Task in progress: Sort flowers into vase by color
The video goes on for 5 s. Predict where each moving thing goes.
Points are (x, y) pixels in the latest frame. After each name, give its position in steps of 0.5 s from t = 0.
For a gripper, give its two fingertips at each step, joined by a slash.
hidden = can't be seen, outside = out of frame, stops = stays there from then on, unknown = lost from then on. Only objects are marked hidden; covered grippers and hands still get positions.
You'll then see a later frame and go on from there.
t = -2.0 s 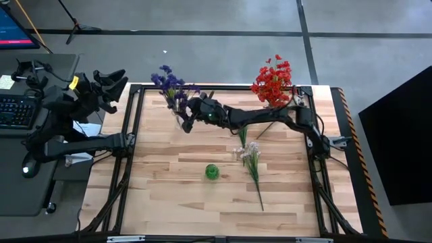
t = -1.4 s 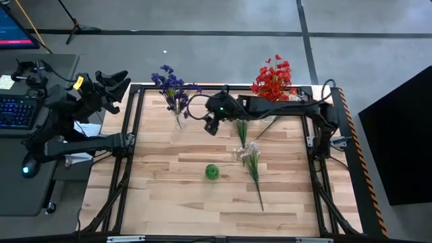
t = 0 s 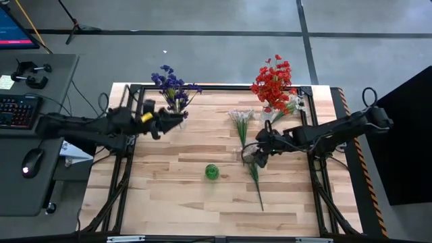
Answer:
white flower bunch: (251, 164) (251, 164) (251, 164) (250, 164) (248, 164) (246, 164) (234, 150) (224, 137) (217, 134) (212, 136) (209, 141)
robot's left gripper: (184, 114)/(183, 118) (176, 150)/(179, 154) (177, 152)/(181, 158) (178, 152)/(180, 159) (180, 153)/(182, 161) (187, 140)/(188, 147) (180, 120)/(178, 126) (174, 114)/(171, 119) stops
robot's right gripper: (252, 154)/(257, 147) (257, 171)/(262, 166) (253, 187)/(258, 181) (254, 186)/(261, 182) (256, 185)/(261, 182) (261, 183)/(261, 183) (241, 173)/(241, 173) (225, 150)/(225, 150) (212, 155)/(212, 155) (211, 155)/(211, 155) (211, 160)/(211, 160)

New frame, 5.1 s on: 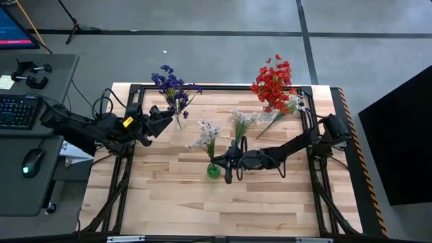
white flower bunch: (241, 128) (241, 128) (241, 128) (241, 128) (241, 128) (241, 128) (241, 128) (242, 128) (239, 140) stops
robot's left gripper: (175, 112)/(172, 118) (175, 113)/(173, 118) (176, 113)/(174, 119) (173, 115)/(172, 121) (175, 119)/(175, 126) (166, 120)/(166, 127) (164, 120)/(164, 127) (167, 121)/(167, 127) (167, 118)/(167, 124) (164, 112)/(164, 116) (166, 111)/(166, 115)
robot's right gripper: (211, 160)/(211, 160) (211, 162)/(212, 159) (212, 169)/(214, 161) (229, 161)/(232, 156) (229, 152)/(237, 151) (239, 147)/(247, 148) (234, 142)/(242, 144) (243, 144)/(244, 144) (246, 156)/(246, 156) (274, 185)/(274, 185) (242, 173)/(242, 173)

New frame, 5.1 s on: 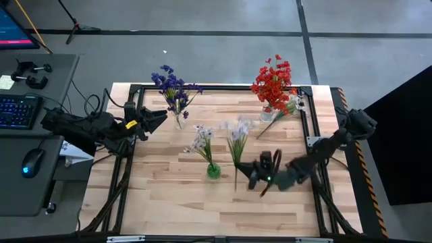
white flower bunch: (237, 141) (227, 138) (223, 147) (219, 149) (215, 145) (211, 146) stops
robot's right gripper: (237, 165)/(237, 165) (223, 157)/(223, 157) (219, 161)/(219, 161) (215, 160)/(215, 160) (214, 157)/(214, 157) (213, 159)/(213, 159) (213, 160)/(213, 154) (215, 165)/(215, 157) (240, 160)/(241, 153) (269, 139)/(275, 140) (262, 131)/(268, 134)

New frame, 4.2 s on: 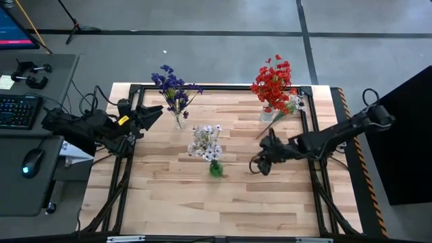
white flower bunch: (286, 111) (286, 111) (286, 111) (280, 121) (267, 144) (253, 168) (250, 167) (246, 173) (246, 173) (246, 169) (243, 156)
robot's right gripper: (253, 161)/(257, 155) (266, 133)/(272, 136) (262, 131)/(269, 134) (268, 134)/(268, 134) (268, 155)/(268, 155) (269, 198)/(269, 198) (270, 197)/(270, 197) (266, 198)/(272, 190) (254, 188)/(260, 180) (262, 183)/(263, 183) (251, 160)/(251, 160)

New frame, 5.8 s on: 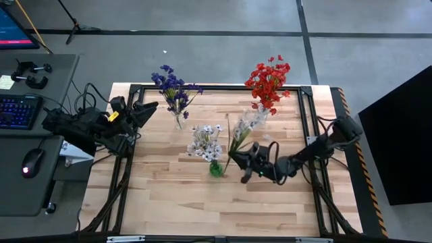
white flower bunch: (205, 143) (205, 143) (201, 145) (196, 147) (191, 150) (195, 136) (197, 135) stops
white flower bunch: (210, 148) (210, 148) (206, 150) (201, 153) (196, 156) (200, 140) (202, 140) stops
white flower bunch: (240, 135) (230, 135) (228, 137) (227, 139) (226, 141) (225, 139) (219, 138) (213, 137) (210, 135) stops
green glass vase: (216, 169) (216, 169) (213, 171) (210, 172) (206, 174) (207, 163) (208, 162) stops
robot's right gripper: (230, 152)/(230, 152) (221, 148)/(221, 148) (218, 149)/(218, 149) (216, 153)/(216, 153) (216, 153)/(216, 153) (216, 149)/(216, 149) (207, 152)/(207, 152) (207, 156)/(210, 148) (206, 159)/(209, 147) (208, 156)/(210, 149) (211, 150)/(211, 149)

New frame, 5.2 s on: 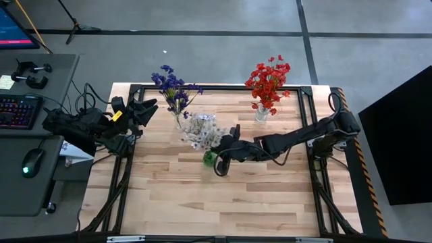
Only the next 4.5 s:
white flower bunch: (210, 135) (213, 137) (216, 139) (219, 140) stops
robot's left gripper: (157, 100)/(158, 106) (157, 100)/(158, 106) (157, 100)/(158, 106) (145, 94)/(146, 99) (152, 109)/(150, 117) (154, 126)/(154, 126) (157, 130)/(157, 130) stops
robot's right gripper: (211, 149)/(211, 149) (211, 151)/(211, 151) (210, 152)/(212, 149) (227, 149)/(232, 139) (252, 148)/(257, 139) (273, 153)/(273, 153) (252, 171)/(252, 171) (254, 152)/(254, 152) (264, 150)/(264, 150) (264, 146)/(264, 146)

